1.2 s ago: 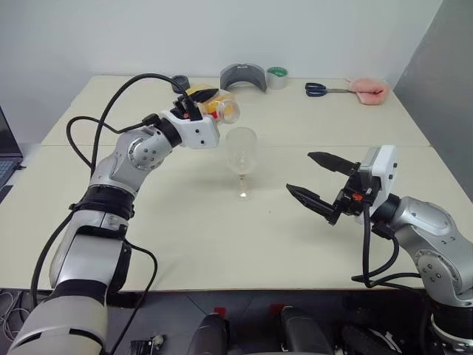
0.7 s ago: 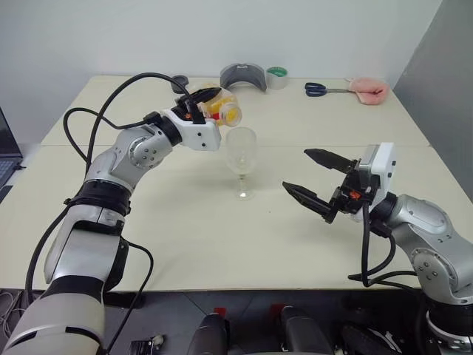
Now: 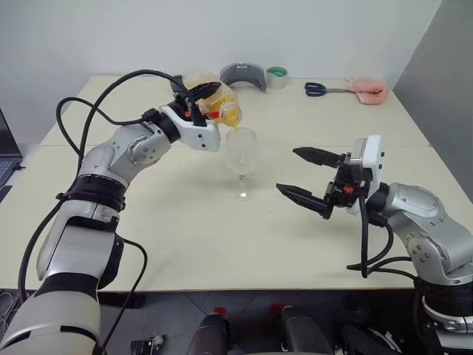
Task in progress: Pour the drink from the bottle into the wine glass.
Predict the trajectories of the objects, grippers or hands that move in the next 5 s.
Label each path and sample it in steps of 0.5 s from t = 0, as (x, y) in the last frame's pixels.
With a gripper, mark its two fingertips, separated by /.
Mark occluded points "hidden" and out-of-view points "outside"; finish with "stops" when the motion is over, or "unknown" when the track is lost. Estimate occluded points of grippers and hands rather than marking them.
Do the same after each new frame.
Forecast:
clear bottle of orange drink: (211, 98) (210, 94) (209, 91) (208, 87) (207, 85) (210, 87) (212, 93) (188, 108) (165, 140) (159, 158) (157, 159)
left gripper: (222, 83)/(205, 112) (221, 80)/(204, 109) (219, 77)/(203, 106) (218, 74)/(202, 103) (218, 71)/(202, 101) (221, 74)/(204, 103) (220, 78)/(204, 106) (198, 101)/(173, 110) (177, 137)/(145, 135) (175, 155)/(130, 153) (174, 167)/(124, 165)
right gripper: (276, 184)/(293, 150) (276, 184)/(294, 151) (276, 185)/(295, 152) (277, 187)/(297, 156) (277, 190)/(297, 159) (276, 191)/(296, 160) (272, 187)/(293, 156) (262, 192)/(282, 160) (251, 199)/(270, 167) (246, 200)/(264, 167) (256, 207)/(274, 177)

